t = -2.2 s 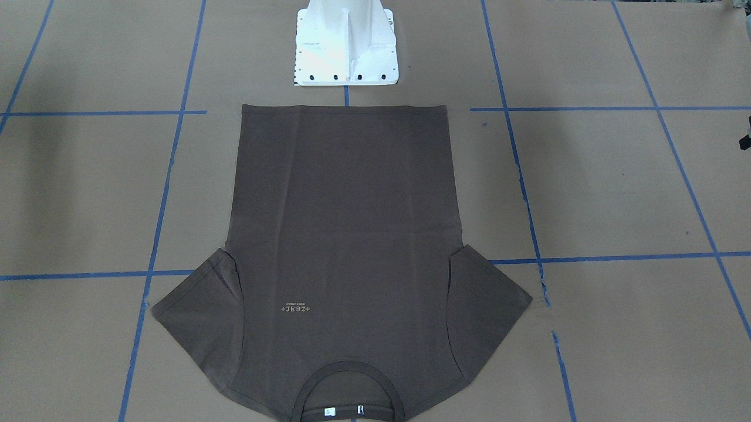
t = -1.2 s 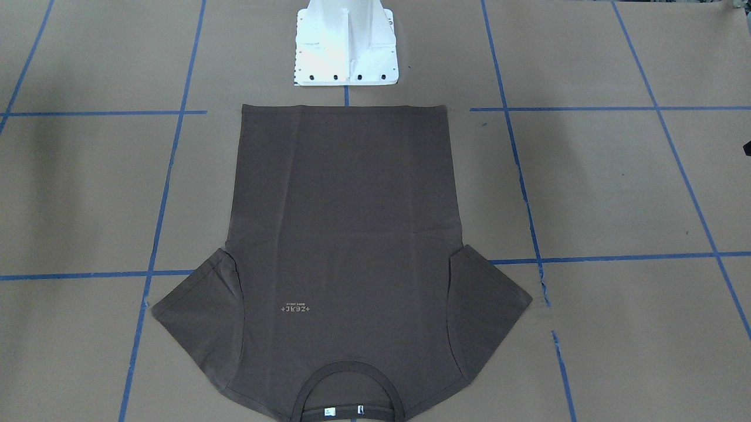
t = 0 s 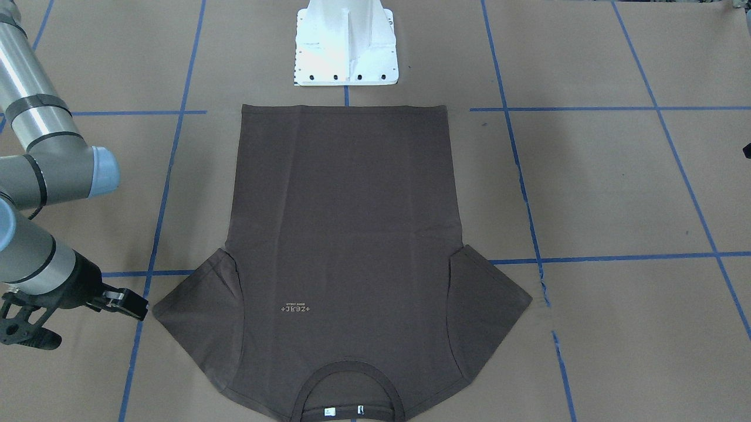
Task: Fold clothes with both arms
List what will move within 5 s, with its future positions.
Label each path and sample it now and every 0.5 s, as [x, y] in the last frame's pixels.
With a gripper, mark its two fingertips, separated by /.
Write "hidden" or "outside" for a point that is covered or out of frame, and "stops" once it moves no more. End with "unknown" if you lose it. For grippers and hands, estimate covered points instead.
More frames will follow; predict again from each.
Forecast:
robot's left gripper: outside/[746, 155] outside/[746, 157] outside/[746, 157] outside/[746, 157] outside/[746, 156] outside/[746, 154] outside/[715, 164] [648, 231]/[604, 220] [587, 280]/[549, 275] [568, 307]/[533, 306] [540, 303]/[511, 302]
robot's right gripper: [142, 312]/[102, 304] [164, 316]/[128, 307] [170, 311]/[141, 304] [162, 307]/[160, 307] [209, 308]/[208, 307] [272, 316]/[270, 316] [275, 319]/[248, 315] [221, 233]/[181, 234] [178, 203]/[139, 205] [160, 204]/[121, 205] [162, 205]/[123, 206]

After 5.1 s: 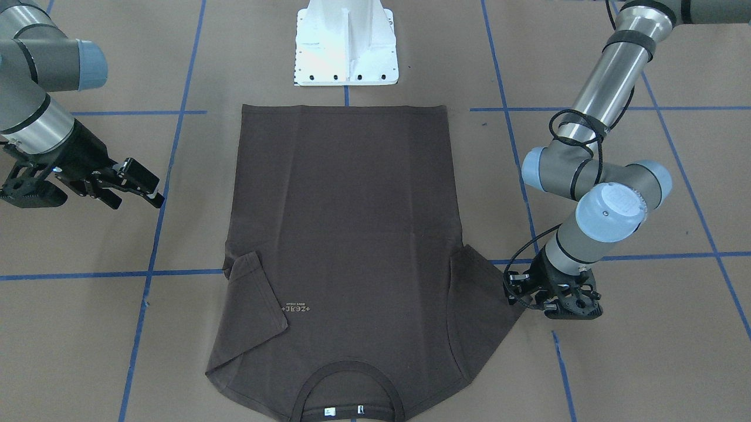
robot's left gripper: [537, 302]/[510, 302] [527, 302]/[514, 302] [509, 310]/[508, 310] [465, 312]/[464, 312] [424, 296]/[423, 296] [409, 291]/[408, 291] [419, 277]/[403, 278] [456, 227]/[421, 226] [466, 217]/[433, 216] [463, 211]/[429, 210] [461, 209]/[427, 207]
robot's right gripper: [162, 205]/[123, 206] [162, 206]/[123, 206] [161, 209]/[122, 209] [161, 210]/[123, 209] [162, 215]/[123, 214] [161, 223]/[122, 224] [189, 217]/[152, 216] [261, 162]/[229, 156] [268, 117]/[242, 106] [258, 111]/[235, 98] [258, 112]/[235, 99]

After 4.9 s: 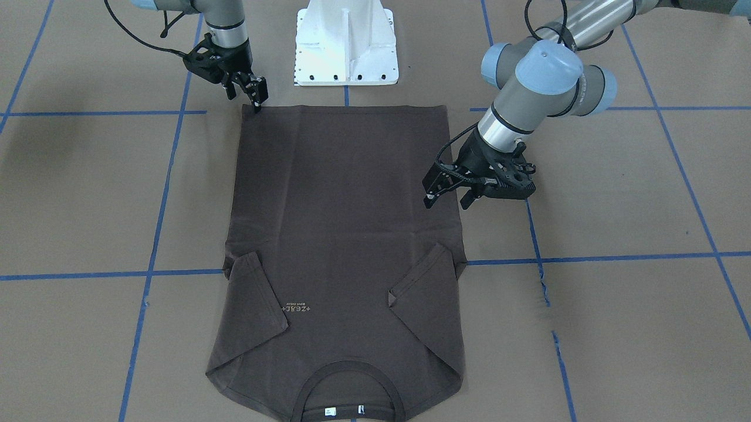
dark brown T-shirt: [344, 265] [344, 265] [344, 265] [344, 265] [344, 265] [344, 265] [344, 265] [344, 265] [344, 264] [343, 257] [343, 246]
robot's left gripper: [461, 209]/[427, 207] [461, 209]/[427, 207] [455, 193]/[423, 192] [453, 131]/[426, 132] [449, 112]/[425, 116] [451, 113]/[428, 118] [449, 111]/[428, 115] [446, 112]/[432, 115] [436, 110]/[436, 110] [427, 91]/[427, 91] [431, 72]/[431, 72]
robot's right gripper: [258, 112]/[235, 99] [256, 111]/[241, 102] [253, 102]/[253, 102] [254, 100]/[254, 100] [252, 101]/[252, 101] [252, 101]/[252, 101] [252, 101]/[251, 101] [252, 101]/[252, 101] [253, 99]/[253, 99] [252, 90]/[252, 90] [235, 89]/[235, 89]

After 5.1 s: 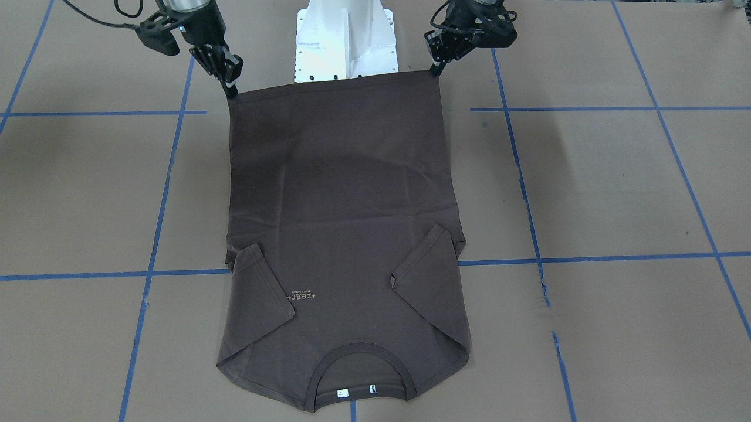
dark brown T-shirt: [343, 244] [345, 274] [345, 289] [346, 294] [346, 300] [347, 305] stops
robot's left gripper: [432, 78]/[432, 78] [437, 163]/[437, 163] [454, 251]/[454, 252] [477, 302]/[476, 302] [480, 311]/[480, 311] [489, 325]/[488, 325] [487, 334]/[482, 336] [484, 329]/[470, 334] [489, 328]/[475, 333] stops
robot's right gripper: [235, 97]/[234, 97] [233, 180]/[232, 180] [223, 265]/[223, 264] [222, 318]/[222, 317] [212, 330]/[212, 330] [212, 339]/[212, 338] [215, 339]/[213, 338] [237, 303]/[214, 288] [237, 243]/[216, 229] [248, 226]/[227, 213] [246, 229]/[229, 218]

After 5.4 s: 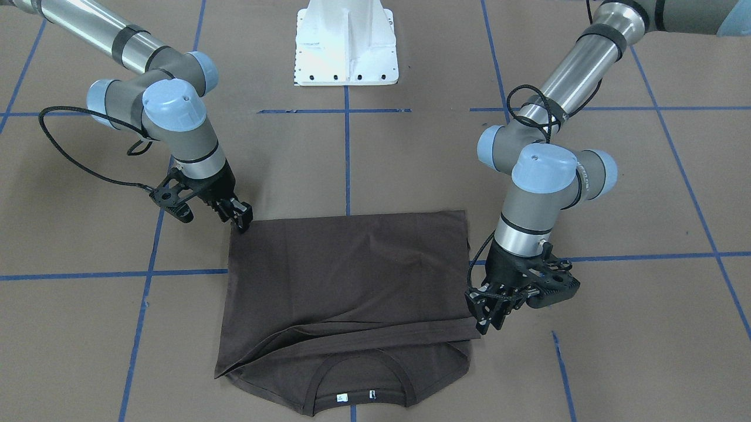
dark brown T-shirt: [347, 306] [347, 304] [328, 259] [308, 210] [290, 168] [290, 168] [290, 168] [290, 168] [290, 168] [290, 168] [300, 178]
robot's left gripper: [497, 328]/[483, 332] [496, 328]/[482, 332] [500, 319]/[487, 323] [485, 301]/[475, 302] [446, 231]/[429, 232] [437, 183]/[415, 186] [431, 177]/[410, 180] [423, 176]/[413, 178] [422, 166]/[408, 169] [413, 166]/[413, 166] [418, 167]/[417, 167]
robot's right gripper: [241, 233]/[229, 224] [243, 224]/[242, 223] [240, 121]/[239, 121] [255, 52]/[254, 51] [266, 46]/[244, 40] [257, 67]/[226, 58] [250, 84]/[219, 73] [250, 87]/[220, 76] [251, 88]/[220, 77] [252, 91]/[222, 79] [254, 99]/[224, 87]

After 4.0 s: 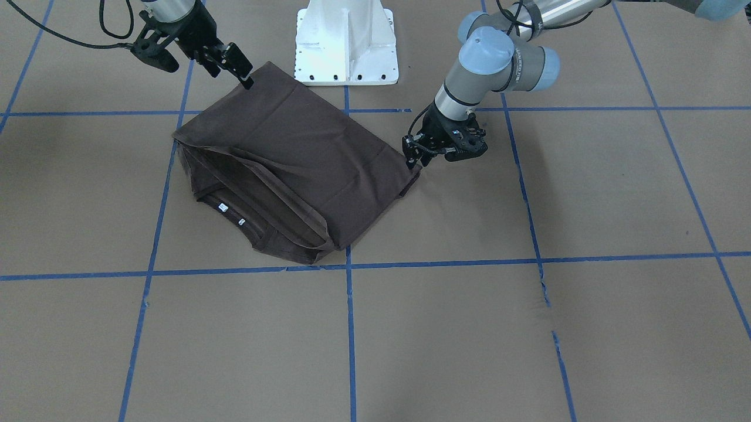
dark brown T-shirt: [290, 168] [290, 168] [299, 177] [327, 205] [354, 233] [365, 244] stops
robot's left gripper: [422, 166]/[408, 169] [414, 166]/[413, 166] [417, 166]/[417, 166] [442, 217]/[442, 218] [460, 309]/[458, 309] [485, 302]/[468, 304] [502, 279]/[485, 281] [502, 275]/[486, 278] [498, 273]/[482, 276] [495, 270]/[480, 273] [491, 268]/[476, 271]
robot's right gripper: [251, 88]/[220, 77] [252, 91]/[222, 79] [254, 98]/[224, 86] [251, 105]/[222, 94] [244, 113]/[216, 101] [257, 130]/[228, 118] [305, 185]/[270, 174] [313, 266]/[274, 253] [323, 319]/[287, 306] [335, 330]/[302, 319] [340, 330]/[312, 321]

